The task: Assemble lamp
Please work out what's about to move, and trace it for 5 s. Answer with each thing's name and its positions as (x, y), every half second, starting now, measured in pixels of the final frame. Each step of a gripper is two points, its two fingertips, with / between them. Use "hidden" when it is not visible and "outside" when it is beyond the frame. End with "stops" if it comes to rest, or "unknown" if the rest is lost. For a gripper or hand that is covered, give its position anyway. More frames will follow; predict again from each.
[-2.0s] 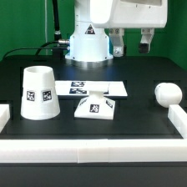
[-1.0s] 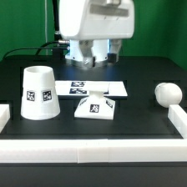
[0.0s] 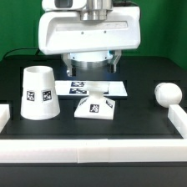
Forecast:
white lamp base: (95, 103) (95, 103) (95, 103) (95, 103) (95, 103) (96, 103) (102, 104) (120, 109) (139, 115) (156, 122) (162, 126)
gripper: (75, 76)/(108, 73) (75, 76)/(109, 75) (77, 83)/(109, 83) (79, 84)/(111, 84) (80, 90)/(111, 90) (84, 90)/(108, 90) (92, 91)/(116, 90) (118, 99)/(144, 98) (123, 101)/(149, 99) (147, 110)/(174, 107) (149, 114)/(178, 111)

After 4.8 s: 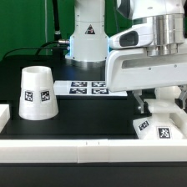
white lamp base: (161, 125) (163, 129) (162, 128) stops
gripper: (148, 112)/(176, 109) (150, 115)/(179, 112) (142, 110)/(178, 105) (127, 85)/(162, 82) (142, 78)/(177, 75) (141, 80)/(174, 78) (144, 85)/(176, 84) (148, 83)/(180, 82) (147, 88)/(178, 87) (158, 86)/outside (157, 89)/(185, 88)

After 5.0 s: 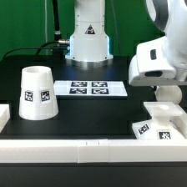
white lamp bulb: (168, 94) (168, 94) (167, 94) (166, 81) (167, 67) (170, 67) (166, 67) (161, 68) (157, 69) (163, 67) (169, 66)
gripper: (157, 89)/(185, 88) (154, 96)/(184, 96) (154, 100)/(179, 99) (154, 96)/(178, 95) (153, 72)/(180, 69) (156, 74)/(184, 70) (157, 68)/outside (151, 73)/(181, 66) (142, 72)/(174, 68) (151, 68)/(183, 64) (155, 68)/(185, 64)

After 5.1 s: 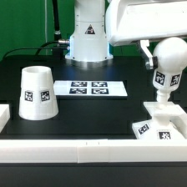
white lamp bulb: (170, 66) (168, 66) (167, 69) (169, 72) (169, 72) (167, 76) (166, 79) (163, 80) (161, 80) (159, 80) (158, 80)
gripper: (157, 67)/outside (151, 67)/(184, 64) (154, 70)/(185, 67) (156, 72)/outside (156, 73)/outside (157, 75)/outside (154, 80)/(185, 78) (150, 80)/outside (143, 72)/(182, 69) (147, 66)/outside (140, 72)/(179, 65)

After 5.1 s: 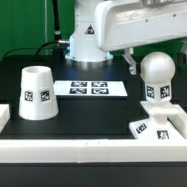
white lamp base: (159, 127) (159, 127) (159, 127) (159, 127) (161, 127) (163, 127) stops
white lamp bulb: (158, 80) (158, 80) (158, 80) (158, 80) (160, 80) (163, 80) (166, 80) stops
gripper: (140, 72)/(179, 64) (138, 75)/(176, 67) (138, 78)/(175, 70) (142, 77)/(173, 71) (144, 75)/(178, 72) (147, 73)/(177, 75) (148, 73)/(178, 76) (143, 74)/(182, 74) (144, 77)/(184, 72) (145, 79)/(180, 71) (160, 83)/(178, 73)

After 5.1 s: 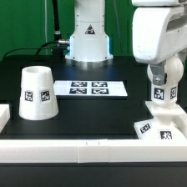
gripper: (161, 83)/(176, 73) (168, 85)/(167, 73) (174, 88)/(158, 76) (172, 87)/(158, 77) (169, 87)/(161, 77) (160, 86)/(169, 77) (154, 84)/(176, 79) (148, 82)/(180, 81) (147, 81)/(181, 82) (152, 79)/(181, 85) (162, 77)/(182, 87)

